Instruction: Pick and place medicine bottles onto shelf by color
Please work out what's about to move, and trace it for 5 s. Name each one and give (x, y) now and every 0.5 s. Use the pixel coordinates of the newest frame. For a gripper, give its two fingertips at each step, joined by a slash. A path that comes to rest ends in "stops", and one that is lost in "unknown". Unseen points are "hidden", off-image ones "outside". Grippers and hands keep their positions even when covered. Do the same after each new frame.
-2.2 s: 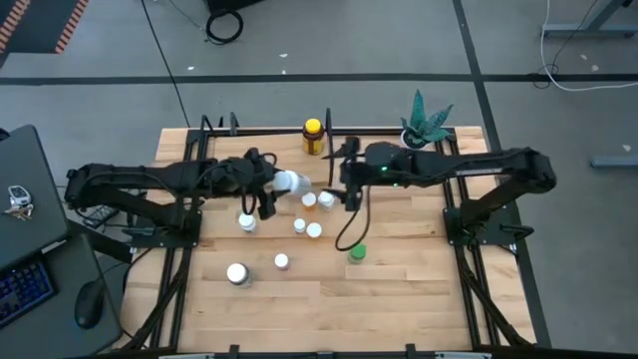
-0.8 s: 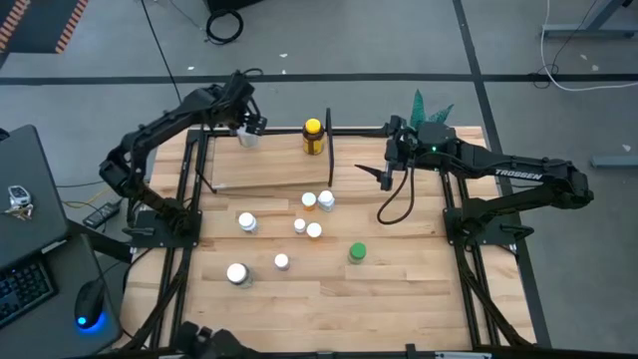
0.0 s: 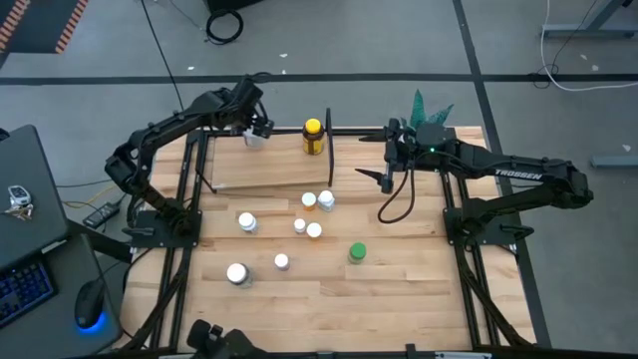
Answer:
large white bottle: (253, 135) (264, 138) (265, 138) (263, 138) (263, 138) (263, 138) (259, 138) (251, 140) (245, 143) (243, 145) (240, 144)
robot's left gripper: (246, 122)/(260, 127) (258, 127)/(271, 132) (256, 128)/(271, 135) (258, 114)/(275, 123) (275, 114)/(285, 128) (275, 121)/(282, 131) (269, 125)/(274, 135) (258, 129)/(262, 140) (253, 130)/(257, 140) (256, 137)/(259, 147) (250, 138)/(253, 147)

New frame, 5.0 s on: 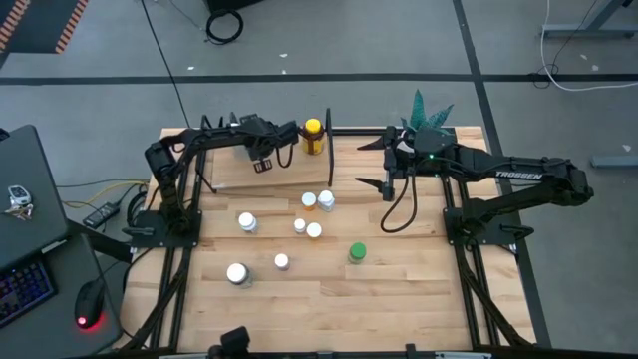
large white bottle: (240, 144) (231, 140) stops
robot's left gripper: (250, 138)/(253, 147) (242, 132)/(246, 141) (248, 132)/(250, 142) (266, 143)/(268, 150) (264, 197)/(266, 203) (246, 259)/(249, 265) (244, 286)/(244, 286) (211, 287)/(216, 293) (220, 271)/(235, 286) (228, 268)/(243, 281) (234, 267)/(248, 281)
robot's right gripper: (355, 179)/(357, 150) (355, 179)/(357, 150) (355, 179)/(357, 150) (355, 178)/(357, 149) (354, 178)/(356, 148) (353, 178)/(355, 148) (352, 177)/(353, 146) (351, 178)/(351, 148) (348, 179)/(349, 148) (348, 185)/(348, 153) (348, 189)/(347, 158)

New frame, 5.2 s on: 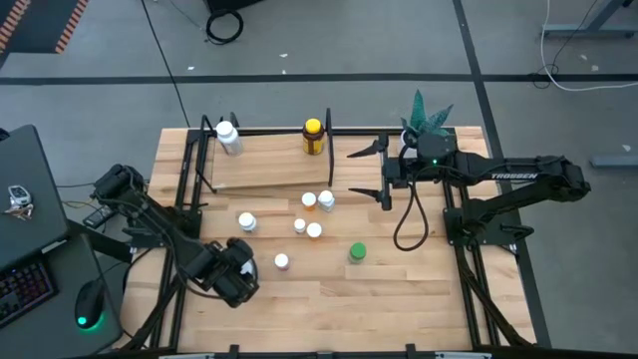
gray bottle with white cap and teal label: (244, 270) (246, 263) (246, 251) (250, 239) (254, 227) (261, 204) (255, 172) (277, 167) (298, 162) (310, 161) (312, 163)
robot's left gripper: (237, 266)/(249, 278) (238, 264)/(249, 275) (236, 248)/(247, 259) (237, 233)/(246, 245) (244, 218)/(252, 230) (251, 191)/(259, 203) (239, 160)/(249, 170) (250, 153)/(260, 163) (292, 154)/(299, 165) (304, 152)/(309, 164) (305, 154)/(310, 167)
robot's right gripper: (348, 189)/(347, 157) (348, 188)/(347, 157) (348, 187)/(347, 156) (351, 179)/(352, 148) (352, 170)/(353, 139) (353, 165)/(354, 134) (352, 163)/(353, 133) (352, 166)/(352, 137) (353, 167)/(353, 138) stops

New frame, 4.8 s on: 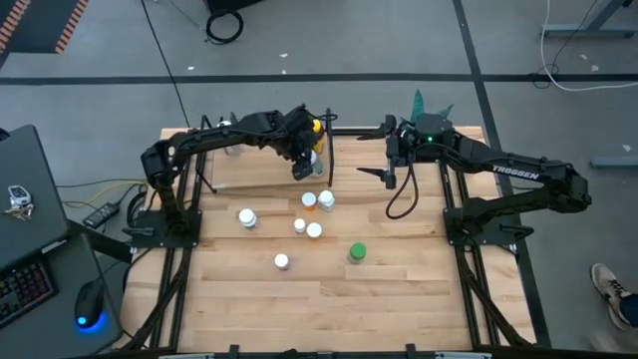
robot's left gripper: (304, 154)/(309, 166) (305, 154)/(310, 167) (304, 151)/(310, 167) (293, 153)/(299, 169) (277, 197)/(280, 215) (253, 214)/(256, 225) (237, 219)/(242, 229) (239, 215)/(246, 229) (238, 212)/(247, 228) (245, 208)/(252, 224) (247, 211)/(254, 225)

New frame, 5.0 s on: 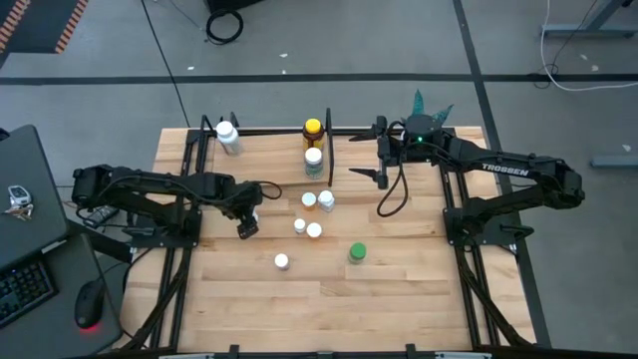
small white bottle: (250, 217) (250, 216) (259, 189) (270, 175) (283, 164) (292, 151) (289, 135) stops
robot's left gripper: (247, 211)/(254, 225) (249, 212)/(253, 222) (253, 180)/(259, 191) (279, 164)/(284, 175) (287, 158)/(291, 169) (288, 146)/(292, 157) (283, 125)/(288, 135) (286, 133)/(291, 143) (286, 133)/(290, 143) (285, 131)/(291, 144) (284, 126)/(291, 140)

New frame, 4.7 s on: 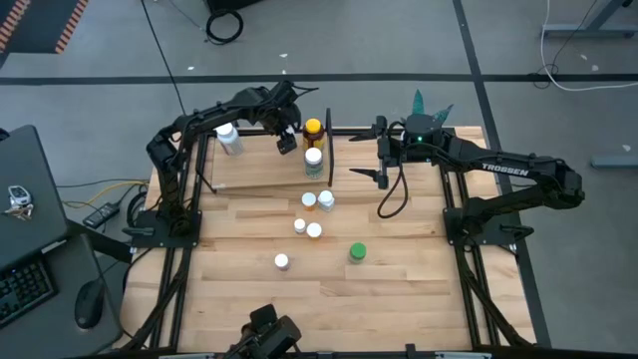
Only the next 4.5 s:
green-capped bottle: (357, 253) (357, 253) (357, 253) (357, 253) (357, 253) (357, 253) hidden hidden hidden (308, 203)
robot's left gripper: (285, 131)/(291, 144) (283, 121)/(290, 136) (287, 145)/(291, 159) (281, 161)/(284, 172) (271, 166)/(275, 177) (263, 171)/(267, 182) (256, 182)/(258, 194) (254, 186)/(256, 198) (254, 207)/(253, 220) (254, 218)/(251, 230)
robot's right gripper: (349, 170)/(349, 141) (350, 171)/(350, 142) (346, 209)/(336, 183) (345, 241)/(337, 218) (348, 255)/(345, 232) (350, 255)/(356, 233) (354, 260)/(363, 240) (355, 260)/(361, 245) (350, 252)/(354, 236) (325, 226)/(324, 208)

